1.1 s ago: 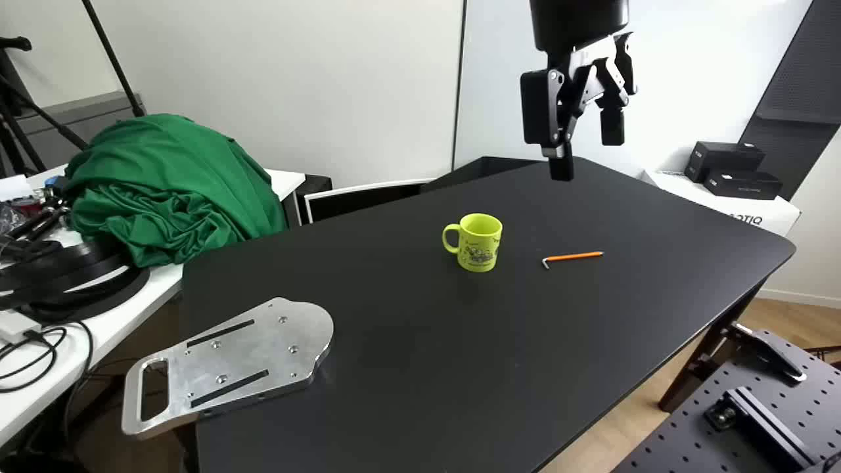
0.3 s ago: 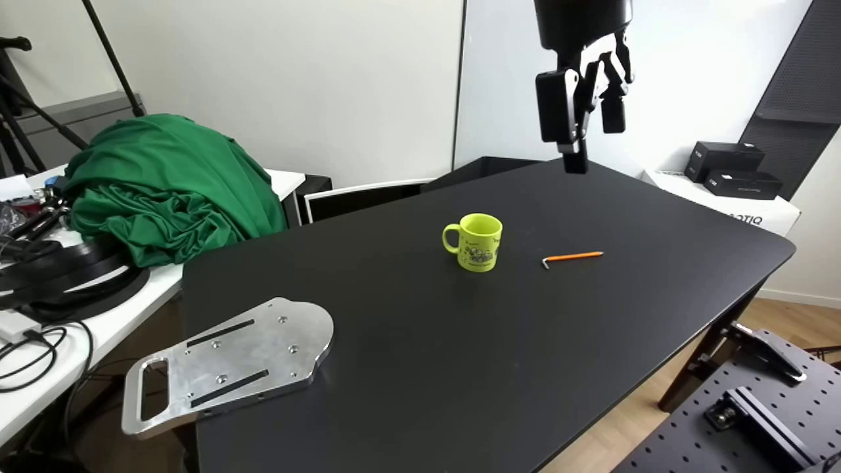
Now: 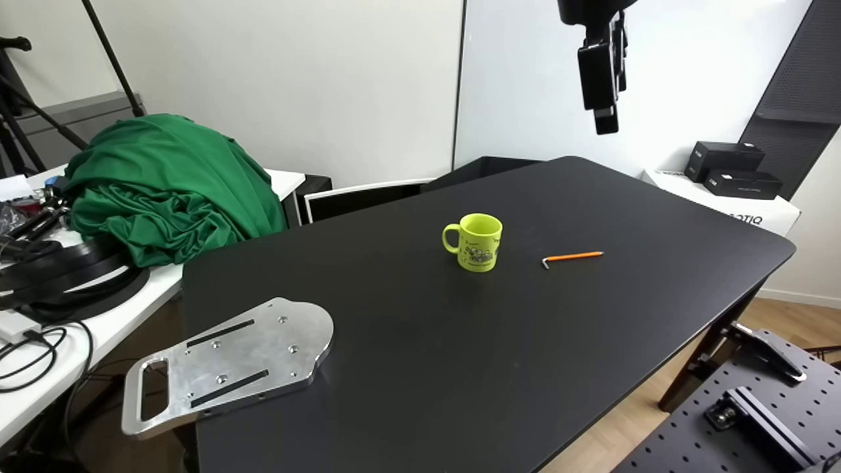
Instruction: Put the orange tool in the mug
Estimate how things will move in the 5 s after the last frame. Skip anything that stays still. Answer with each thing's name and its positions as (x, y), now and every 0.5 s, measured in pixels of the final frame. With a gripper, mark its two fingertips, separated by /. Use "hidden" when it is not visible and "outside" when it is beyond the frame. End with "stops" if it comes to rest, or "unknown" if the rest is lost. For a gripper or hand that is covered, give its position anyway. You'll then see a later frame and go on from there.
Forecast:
black two-finger gripper: (607, 133)/(618, 92) (603, 87)/(590, 52) (594, 79)/(572, 47) (581, 88)/(559, 58) (569, 97)/(545, 70) (575, 148)/(553, 121) (582, 198)/(561, 172) (586, 236)/(565, 211) (584, 250)/(562, 226) (578, 255)/(561, 238) (572, 259)/(559, 249)

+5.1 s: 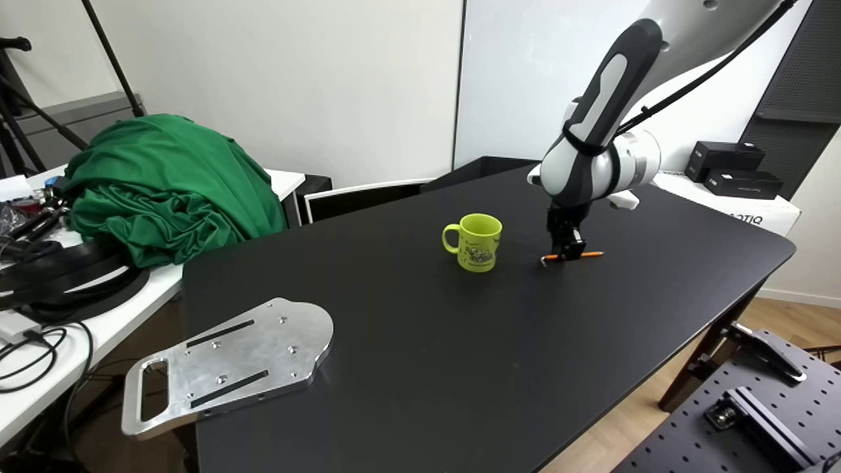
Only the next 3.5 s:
orange hex key: (572, 256) (576, 251) (543, 224) (511, 179) (493, 153) (478, 159) (465, 178) (464, 210)
black two-finger gripper: (570, 260)/(559, 252) (569, 252)/(564, 247) (534, 223)/(533, 219) (504, 172)/(501, 168) (489, 143)/(486, 138) (474, 149)/(471, 143) (461, 168)/(458, 162) (459, 200)/(456, 194)

